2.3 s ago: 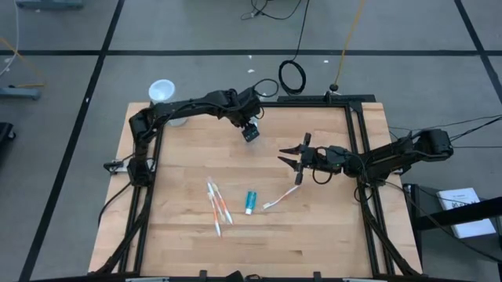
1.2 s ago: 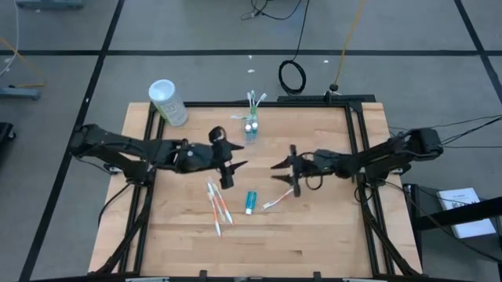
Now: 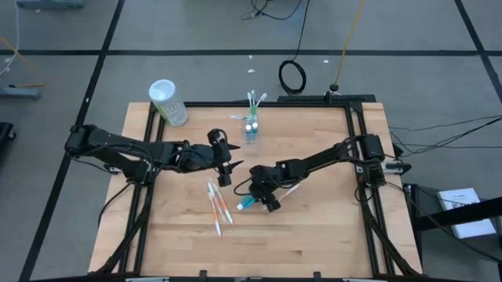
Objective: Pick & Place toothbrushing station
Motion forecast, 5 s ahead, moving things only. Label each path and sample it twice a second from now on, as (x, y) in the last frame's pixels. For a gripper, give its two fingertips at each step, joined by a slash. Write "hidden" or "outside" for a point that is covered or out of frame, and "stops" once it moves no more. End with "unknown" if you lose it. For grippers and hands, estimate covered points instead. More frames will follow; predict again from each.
teal toothpaste tube: (247, 202) (246, 207) (243, 205) (242, 205) (243, 203) (245, 201) (254, 188) (265, 167) stops
robot's left gripper: (240, 146)/(244, 159) (241, 146)/(244, 159) (241, 146)/(244, 159) (241, 147)/(244, 159) (241, 147)/(244, 159) (241, 147)/(244, 159) (240, 147)/(244, 159) (242, 146)/(247, 158) (253, 156)/(255, 168) (261, 156)/(263, 169) (260, 153)/(263, 166)
robot's right gripper: (255, 202)/(251, 193) (255, 207)/(251, 199) (251, 207)/(248, 198) (248, 210)/(244, 198) (248, 208)/(245, 200) (250, 203)/(247, 195) (259, 190)/(257, 183) (268, 172)/(267, 164) (272, 169)/(271, 161) stops

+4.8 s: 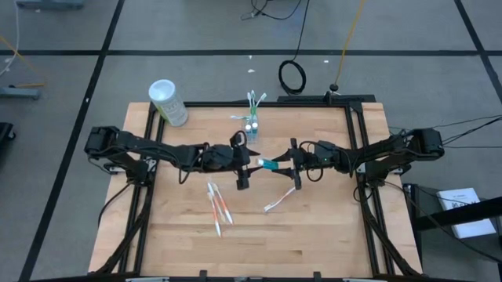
teal toothpaste tube: (268, 164) (268, 164) (268, 165) (251, 129) (244, 114) (246, 120) (248, 122) (248, 124) (248, 126) (249, 131) (250, 134)
robot's left gripper: (260, 153)/(263, 166) (261, 157)/(263, 167) (261, 158)/(262, 164) (244, 128)/(247, 133) (238, 109)/(241, 112) (239, 113)/(242, 117) (241, 118)/(244, 122) (240, 121)/(243, 124) (242, 123)/(245, 126) (243, 122)/(248, 129) (241, 114)/(248, 125)

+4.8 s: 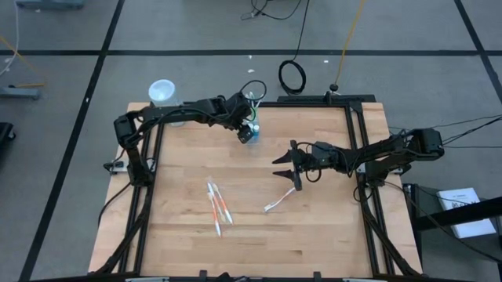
pink and white toothbrush: (282, 199) (282, 199) (282, 199) (282, 199) (280, 195) (268, 186) (266, 167) (267, 161) stops
robot's left gripper: (242, 120)/(249, 130) (241, 109)/(247, 122) (228, 125)/(233, 139) (224, 124)/(228, 138) (226, 126)/(231, 139) (226, 126)/(231, 139) (237, 137)/(237, 152) (251, 144)/(250, 161) (251, 144)/(251, 161) (261, 145)/(262, 162) (261, 145)/(261, 163)
robot's right gripper: (273, 172)/(272, 163) (273, 172)/(272, 163) (282, 198)/(280, 188) (290, 195)/(289, 186) (288, 195)/(288, 190) (276, 189)/(276, 188) (268, 165)/(268, 163) (268, 162)/(269, 160) stops

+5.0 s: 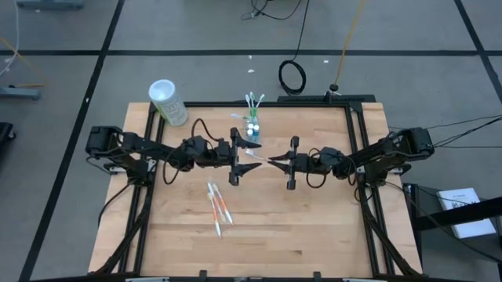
pink and white toothbrush: (265, 160) (262, 157) (256, 147) (250, 133) (251, 132) (252, 135) (251, 136) (249, 137) (247, 137) stops
robot's left gripper: (261, 145)/(261, 163) (262, 151)/(262, 157) (254, 137)/(254, 139) (249, 125)/(249, 126) (254, 128)/(254, 128) (256, 131)/(257, 131) (255, 129)/(257, 131) (253, 129)/(256, 132) (250, 124)/(257, 131) (246, 119)/(251, 128) (224, 172)/(226, 181)

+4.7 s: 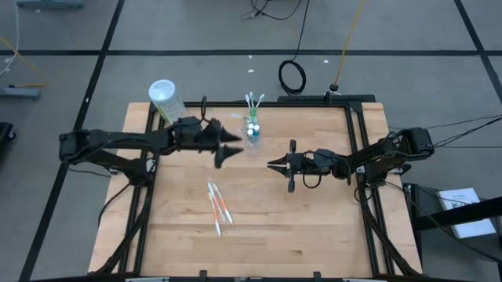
orange and white toothbrush: (215, 215) (215, 215) (215, 215) (215, 215) (216, 202) (216, 190) (217, 177) (227, 164) (237, 152) (247, 141) (256, 130)
robot's left gripper: (243, 137)/(245, 147) (211, 186)/(217, 194) (206, 195)/(214, 201) (201, 195)/(210, 199) (205, 194)/(207, 196) (213, 189)/(215, 191) (228, 162)/(230, 165) (236, 151)/(238, 154) (243, 140)/(245, 144) (254, 128)/(255, 131) (260, 115)/(262, 118)

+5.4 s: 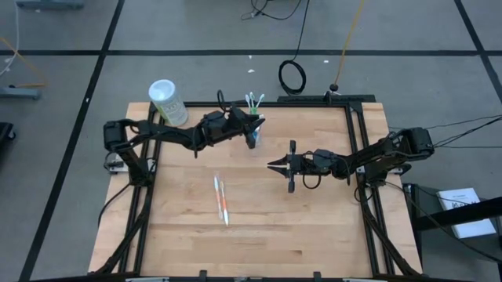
orange and white toothbrush: (224, 204) (224, 204) (224, 204) (224, 204) (224, 204) (224, 204) (224, 204) (224, 204) (229, 204) (236, 204) (241, 204)
wrapped orange and white toothbrush: (219, 197) (219, 197) (219, 197) (219, 197) (219, 197) (219, 197) (219, 197) (219, 197) (224, 200) (231, 204) (236, 206)
robot's left gripper: (263, 116)/(264, 118) (262, 120)/(264, 123) (261, 121)/(263, 124) (259, 124)/(261, 127) (258, 125)/(260, 128) (256, 121)/(261, 129) (244, 144)/(248, 154) (222, 176)/(226, 184) (215, 184)/(217, 194) (224, 191)/(225, 201) (239, 184)/(240, 195)

